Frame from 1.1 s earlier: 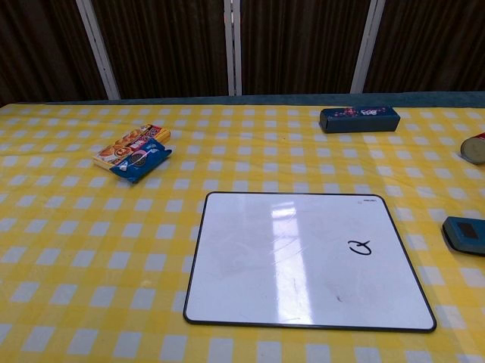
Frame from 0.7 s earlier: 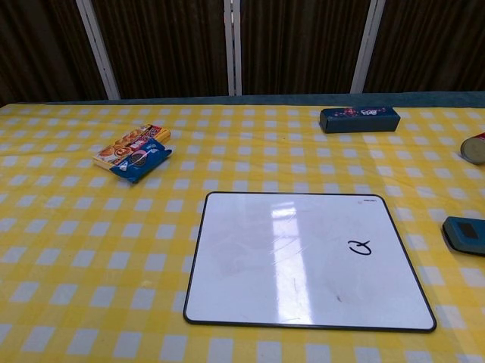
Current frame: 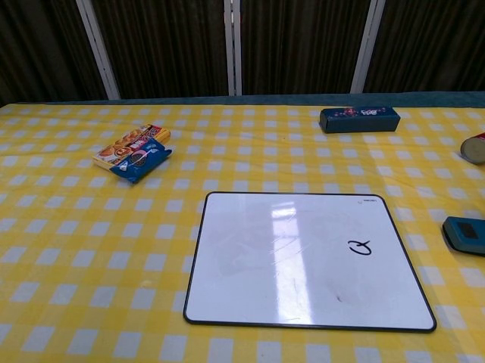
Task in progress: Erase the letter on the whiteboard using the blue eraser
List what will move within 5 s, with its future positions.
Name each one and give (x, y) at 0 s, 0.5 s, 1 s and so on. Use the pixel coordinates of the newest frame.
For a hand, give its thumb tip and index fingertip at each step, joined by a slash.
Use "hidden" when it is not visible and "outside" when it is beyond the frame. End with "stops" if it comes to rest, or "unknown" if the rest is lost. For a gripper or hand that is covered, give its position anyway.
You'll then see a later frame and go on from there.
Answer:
blue eraser: (480, 237) (478, 234) (461, 228) (404, 222) (386, 242) (375, 265) (377, 237) (382, 232) (371, 294) (408, 214) (447, 213)
five-fingered robot hand: outside (483, 245)/(479, 203) (467, 241)/(458, 211) (404, 234)/(396, 206) (386, 254)/(382, 227) (377, 281)/(373, 253) (377, 256)/(387, 235) (381, 249)/(396, 233) (372, 316)/(390, 296) (409, 231)/(423, 213) (470, 210)/(454, 180)

